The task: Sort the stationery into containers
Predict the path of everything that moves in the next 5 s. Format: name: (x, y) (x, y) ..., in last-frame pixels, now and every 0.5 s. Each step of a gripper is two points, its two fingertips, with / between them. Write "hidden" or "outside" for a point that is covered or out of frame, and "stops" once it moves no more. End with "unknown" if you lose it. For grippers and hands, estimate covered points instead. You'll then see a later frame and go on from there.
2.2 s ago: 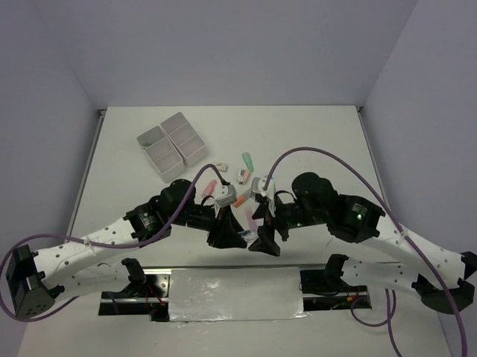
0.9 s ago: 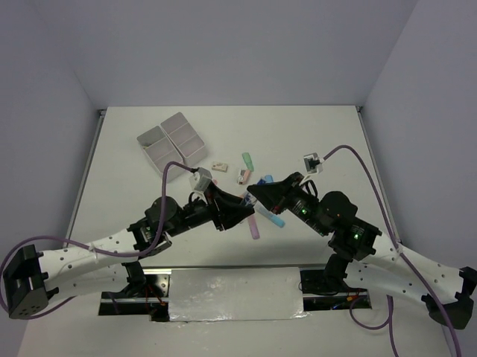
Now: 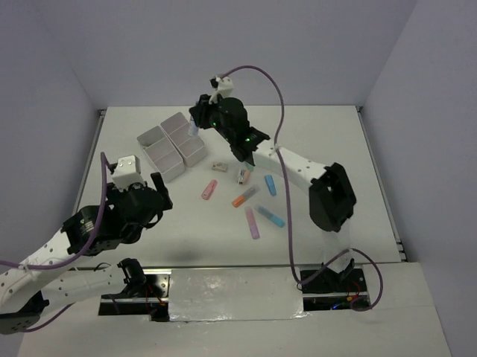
clear glue bottle with blue cap: (194, 125) (184, 118) (178, 112) (174, 124) stops
pink correction tape: (209, 189) (209, 189) (209, 189) (209, 189) (209, 189) (209, 189) (208, 189) (208, 193) (210, 198) (211, 200) (215, 207)
robot's left gripper: (137, 195)/(166, 189) (135, 196)/(165, 192) (138, 196)/(167, 193) (138, 195)/(168, 193) (156, 194)/(184, 192) (190, 183)/(214, 185) (196, 183)/(214, 186) (206, 191)/(211, 192) (202, 206)/(208, 207) (207, 200)/(213, 202) (215, 202)/(220, 204)
robot's right gripper: (191, 109)/(197, 108) (170, 107)/(175, 105) (173, 104)/(178, 103) (167, 119)/(184, 111) (201, 104)/(225, 98) (255, 177)/(277, 171) (251, 189)/(272, 181) (248, 187)/(268, 179) (242, 187)/(262, 183) (228, 187)/(244, 189) (213, 197)/(219, 198)

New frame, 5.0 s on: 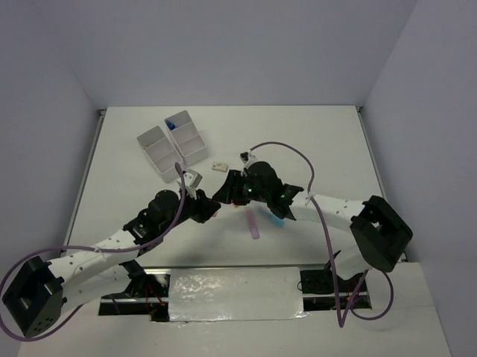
pink correction tape: (215, 208) (218, 206) (211, 183) (204, 160) (198, 136) (191, 126) (183, 127) (183, 136) hidden hidden hidden
robot's left gripper: (215, 201)/(220, 204) (216, 201)/(222, 203) (226, 195)/(230, 197) (180, 183)/(205, 184) (147, 194)/(176, 192) (143, 193)/(171, 190) (146, 193)/(173, 192) (145, 193)/(172, 192) (146, 193)/(173, 192) (149, 194)/(176, 193) (151, 194)/(178, 194)
robot's right gripper: (213, 197)/(221, 198) (214, 195)/(216, 195) (222, 186)/(224, 186) (195, 154)/(198, 154) (194, 124)/(196, 124) (189, 115)/(191, 115) (180, 116)/(183, 116) (179, 129)/(192, 127) (227, 120)/(246, 120) (263, 180)/(279, 179) (269, 185)/(274, 184)

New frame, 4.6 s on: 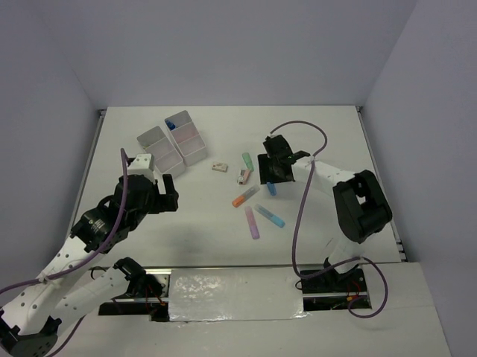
blue correction tape: (271, 185) (271, 185) (258, 157) (202, 140) (185, 130) (181, 122) (182, 128) (180, 132) hidden hidden hidden
robot's left gripper: (149, 194)/(177, 193) (151, 193)/(178, 194) (146, 192)/(174, 192) (127, 194)/(155, 189) (131, 194)/(158, 189) (134, 193)/(161, 191) (135, 193)/(161, 191) (134, 193)/(161, 191) (134, 193)/(161, 191) (134, 193)/(161, 191) (137, 193)/(164, 191)
robot's right gripper: (263, 181)/(278, 180) (268, 185)/(274, 184) (255, 155)/(261, 157) (196, 137)/(200, 140) (183, 127)/(186, 130) (178, 120)/(182, 122) (179, 126)/(184, 128) (179, 127)/(185, 130) (190, 134)/(198, 137) (236, 127)/(254, 127) (242, 155)/(257, 152)

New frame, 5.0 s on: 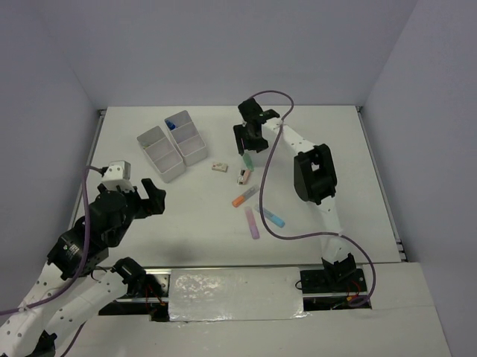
green correction tape: (247, 161) (249, 161) (246, 158) (218, 141) (186, 125) (183, 124) (183, 127) hidden hidden hidden hidden
robot's left gripper: (137, 193)/(164, 190) (138, 193)/(165, 191) (138, 193)/(165, 191) (135, 193)/(163, 190) (132, 193)/(159, 190) (135, 193)/(162, 191) (136, 193)/(163, 191) (137, 193)/(164, 192) (156, 194)/(182, 194) (171, 194)/(197, 195) (157, 198)/(183, 198)
robot's right gripper: (242, 155)/(257, 152) (244, 162)/(253, 160) (243, 155)/(248, 154) (208, 117)/(212, 120) (183, 120)/(187, 123) (184, 121)/(188, 123) (180, 122)/(189, 125) (185, 127)/(199, 130) (238, 158)/(260, 159) (254, 214)/(270, 211) (250, 233)/(263, 228)

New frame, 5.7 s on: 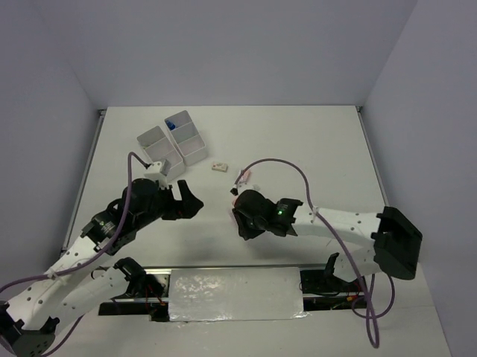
pink-purple highlighter: (237, 222) (222, 220) (217, 219) (208, 207) (178, 166) hidden hidden hidden (162, 154) (162, 154) hidden
blue highlighter: hidden hidden hidden hidden (271, 216) (271, 216) (271, 216) hidden (271, 216) (265, 218) (234, 216)
robot's left gripper: (180, 203)/(202, 203) (202, 203)/(218, 200) (207, 202)/(218, 200) (207, 194)/(211, 193) (164, 152)/(168, 149) (144, 132)/(148, 129) (150, 137)/(153, 134) (141, 143)/(161, 130) (147, 146)/(171, 135) (148, 176)/(173, 170) (184, 186)/(201, 182)
robot's right gripper: (241, 233)/(246, 230) (224, 234)/(229, 230) (217, 226)/(222, 222) (209, 229)/(229, 214) (242, 211)/(262, 202) (244, 227)/(263, 216) (243, 228)/(262, 215) (243, 218)/(262, 207) (258, 215)/(279, 209) (269, 221)/(270, 220) (233, 226)/(237, 223)

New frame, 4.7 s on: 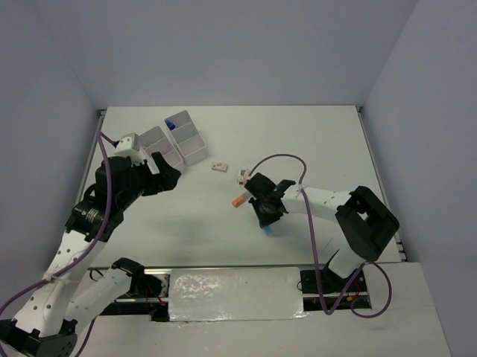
blue highlighter: (262, 219) (220, 214) (208, 210) (198, 202) (174, 168) hidden hidden hidden (159, 152) stops
robot's left gripper: (155, 176)/(179, 172) (188, 189)/(204, 184) (195, 190)/(205, 187) (196, 186)/(199, 185) (161, 152)/(165, 151) (149, 133)/(153, 131) (148, 139)/(157, 135) (143, 148)/(165, 135) (148, 172)/(172, 165) (144, 182)/(169, 177) (146, 188)/(170, 183)
robot's right gripper: (263, 225)/(266, 224) (220, 223)/(224, 219) (204, 215)/(208, 211) (196, 213)/(211, 201) (234, 186)/(256, 175) (244, 206)/(264, 193) (245, 207)/(265, 192) (243, 180)/(267, 178) (246, 179)/(262, 184) (249, 184)/(261, 188) (254, 190)/(259, 193)

